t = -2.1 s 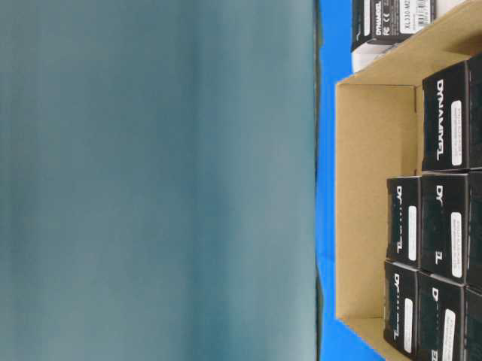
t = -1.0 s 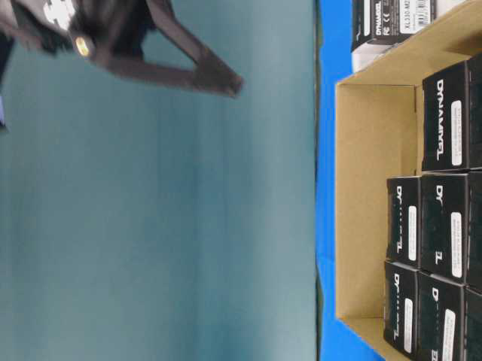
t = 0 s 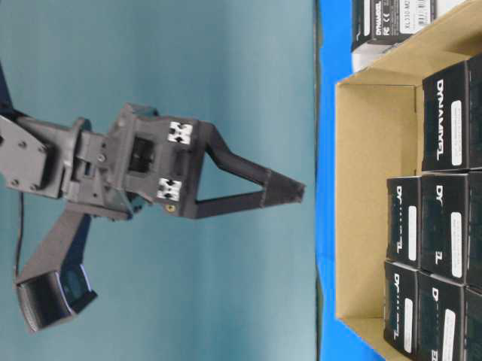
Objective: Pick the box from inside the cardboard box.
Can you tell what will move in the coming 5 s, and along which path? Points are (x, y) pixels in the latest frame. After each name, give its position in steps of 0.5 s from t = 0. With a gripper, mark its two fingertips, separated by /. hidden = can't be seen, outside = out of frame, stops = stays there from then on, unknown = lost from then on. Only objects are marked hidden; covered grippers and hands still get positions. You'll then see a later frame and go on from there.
black and white Dynamixel box: (429, 220) (429, 220) (429, 220) (429, 220) (426, 220) (419, 220) (418, 220) (418, 220) (418, 220) (418, 220) (401, 210)
robot's right gripper: (293, 203)/(291, 203) (311, 219)/(291, 218) (375, 226)/(348, 220) (397, 235)/(367, 225) (412, 237)/(379, 226) (392, 226)/(364, 217) (380, 229)/(356, 222) (387, 240)/(358, 237) (415, 233)/(377, 232) (456, 228)/(410, 225) (430, 221)/(404, 221)

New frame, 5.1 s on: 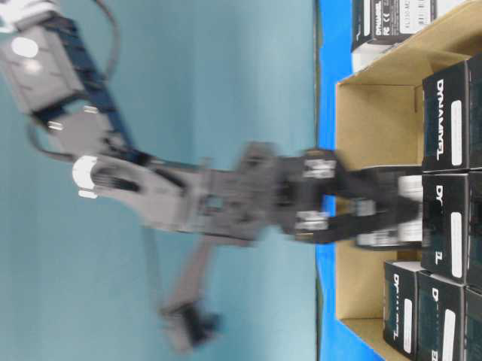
black and white Dynamixel box: (398, 208) (233, 135) (198, 47) hidden hidden hidden hidden hidden hidden hidden hidden
robot's right gripper: (402, 222)/(380, 220) (209, 145)/(212, 150) outside outside outside outside outside outside outside/(206, 18) (107, 0)/(124, 36) (19, 22)/(67, 55)

